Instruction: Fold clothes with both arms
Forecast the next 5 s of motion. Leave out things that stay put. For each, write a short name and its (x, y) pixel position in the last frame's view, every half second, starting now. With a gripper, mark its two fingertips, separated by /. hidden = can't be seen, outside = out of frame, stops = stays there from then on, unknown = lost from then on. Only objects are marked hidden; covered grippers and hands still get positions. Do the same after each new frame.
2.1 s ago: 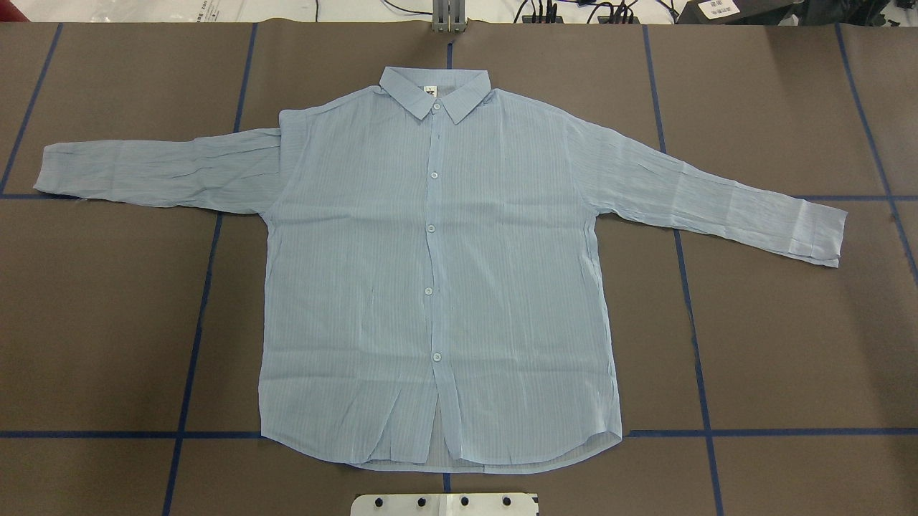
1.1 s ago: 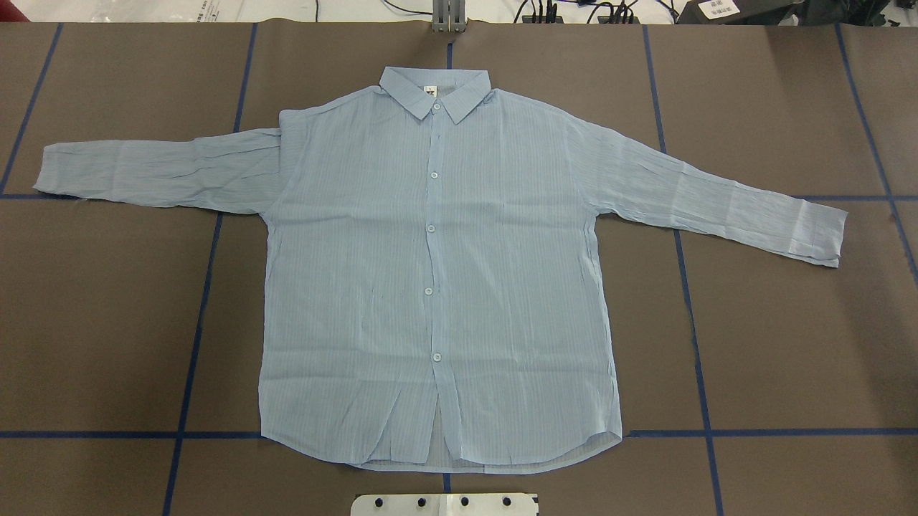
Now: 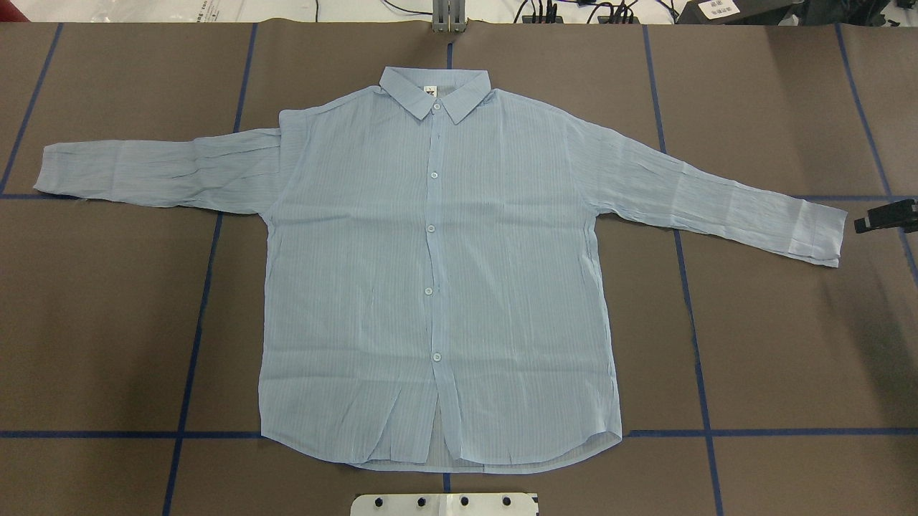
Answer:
light blue shirt: (436, 267) (436, 267) (436, 267) (436, 267) (436, 267) (436, 267) (434, 267) (427, 267) (420, 267) (413, 268) (406, 269)
robot's right gripper: (861, 226)/(906, 226) (823, 238)/(869, 236) (815, 242)/(857, 241) (817, 246)/(851, 245) (818, 251)/(850, 250) (821, 253)/(836, 253) (813, 249)/(815, 249) (777, 211)/(779, 211) (616, 169)/(618, 169) (465, 145)/(467, 145) (410, 144)/(412, 144)

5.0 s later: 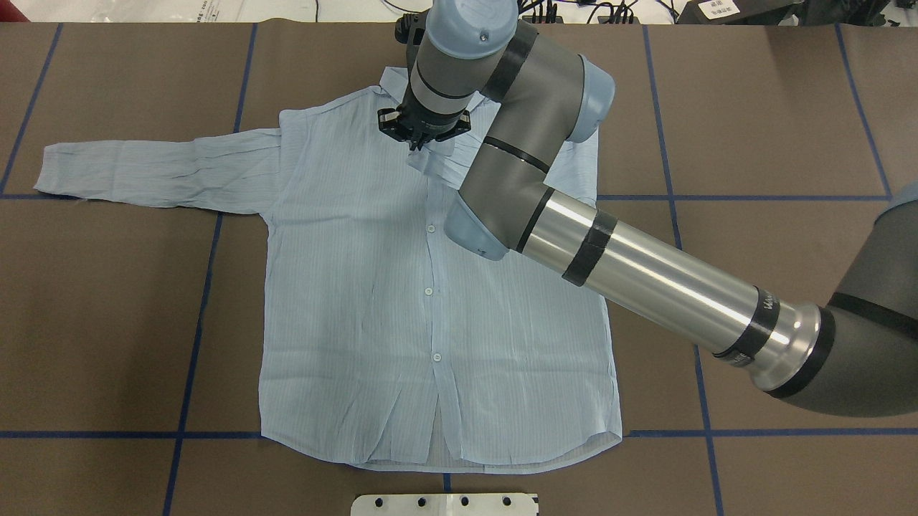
robot's left gripper: outside outside outside outside outside outside outside/(36, 167) (8, 168)/(54, 164) (17, 180)/(57, 176) (22, 186)/(57, 183) (25, 187)/(56, 184)
robot's right gripper: (415, 145)/(416, 145) (378, 155)/(380, 155) (351, 183)/(357, 183) (297, 179)/(339, 174) (324, 175)/(383, 171) (474, 179)/(534, 173) (572, 186)/(631, 175) (585, 188)/(644, 178) stops

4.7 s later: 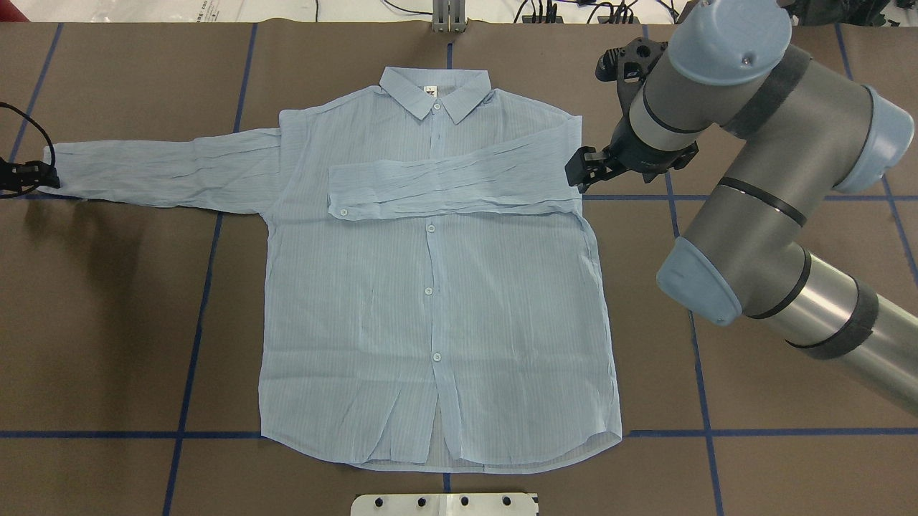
light blue shirt: (404, 269) (404, 269) (404, 269) (406, 269) (410, 271) (418, 272) (427, 275) (435, 278) stops
robot's left gripper: (23, 187)/(56, 184) (27, 186)/(55, 184) (41, 183)/(50, 182) (54, 177)/(54, 177) (84, 146)/(84, 146) (149, 79)/(150, 78) (313, 75)/(313, 74) (418, 97)/(418, 96) (465, 141)/(466, 140) (510, 208)/(511, 207) (528, 229)/(529, 228)
robot's right gripper: (582, 187)/(641, 177) (583, 186)/(643, 176) (583, 187)/(643, 177) (584, 186)/(644, 176) (613, 185)/(673, 175) (664, 184)/(723, 171) (707, 181)/(764, 166) (716, 185)/(774, 169) (721, 188)/(778, 173) stops

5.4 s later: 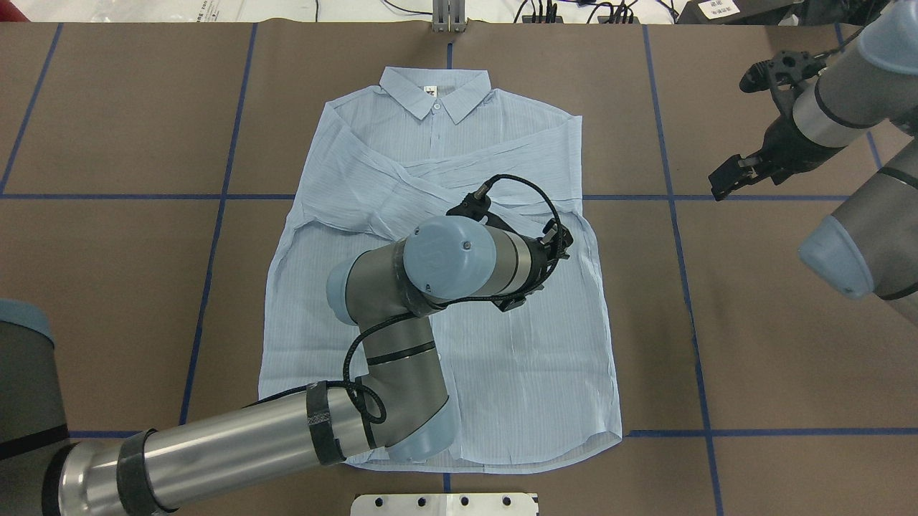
robot's left gripper: (540, 278)/(560, 254) (459, 306)/(503, 271) (367, 320)/(419, 292) (318, 335)/(372, 313) (286, 353)/(341, 335) (261, 371)/(316, 353) (243, 373)/(299, 354) (244, 371)/(300, 352) (245, 370)/(302, 351) (243, 370)/(299, 351) (238, 372)/(293, 353)
robot's right gripper: (717, 195)/(771, 180) (684, 201)/(738, 193) (625, 254)/(678, 252) (607, 293)/(662, 293) (598, 325)/(653, 326) (578, 372)/(634, 373) (573, 413)/(630, 413) (582, 419)/(634, 420) (592, 421)/(630, 422) (607, 426)/(611, 426) (603, 426)/(604, 426)

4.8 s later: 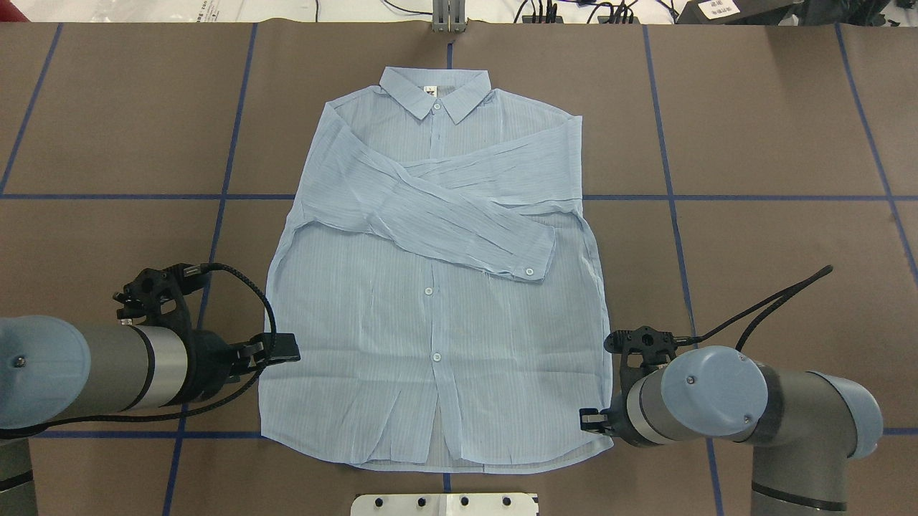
light blue shirt: (439, 281) (438, 281) (438, 281) (438, 281) (438, 281) (438, 281) (438, 281) (438, 281) (437, 279) (435, 275) (437, 261)
robot's left gripper: (241, 371)/(297, 352) (239, 396)/(295, 374) (255, 414)/(307, 395) (247, 412)/(295, 396) (252, 413)/(287, 402) (256, 416)/(287, 407) (260, 420)/(282, 413) (262, 421)/(280, 416) (273, 427)/(277, 426) (276, 409)/(277, 409) (262, 367)/(263, 367)
robot's right gripper: (606, 427)/(607, 427) (598, 420)/(599, 420) (594, 409)/(595, 410) (592, 406)/(593, 406) (593, 403)/(594, 403) (593, 401)/(594, 401) (593, 400)/(595, 400) (594, 400)/(595, 400) (594, 395)/(595, 395) (594, 368)/(595, 368) (609, 326)/(610, 327)

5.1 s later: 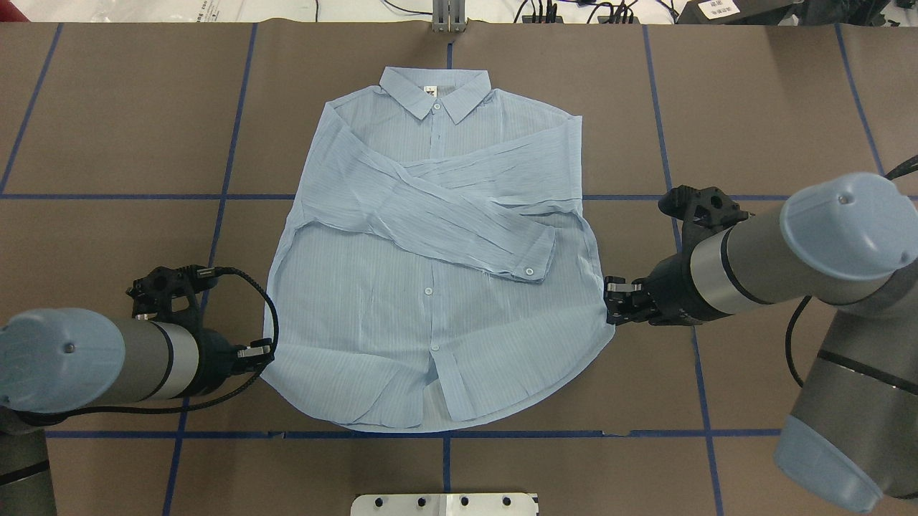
light blue shirt: (438, 258) (439, 233) (439, 214) (439, 196) (439, 178) stops
robot's left gripper: (261, 362)/(261, 362) (256, 333)/(257, 333) (248, 271)/(249, 271) (271, 180)/(272, 179) (271, 116)/(272, 116) (282, 112)/(283, 112) (289, 122)/(289, 122) (292, 130)/(296, 129) (258, 124)/(302, 107) (248, 121)/(297, 100) (245, 121)/(295, 100)
robot's right gripper: (610, 319)/(611, 319) (621, 290)/(622, 290) (618, 244)/(620, 244) (620, 175)/(621, 176) (612, 124)/(613, 125) (604, 113)/(605, 114) (597, 113)/(598, 114) (588, 115)/(592, 117) (569, 134)/(608, 150) (574, 202)/(621, 218) (570, 232)/(611, 243)

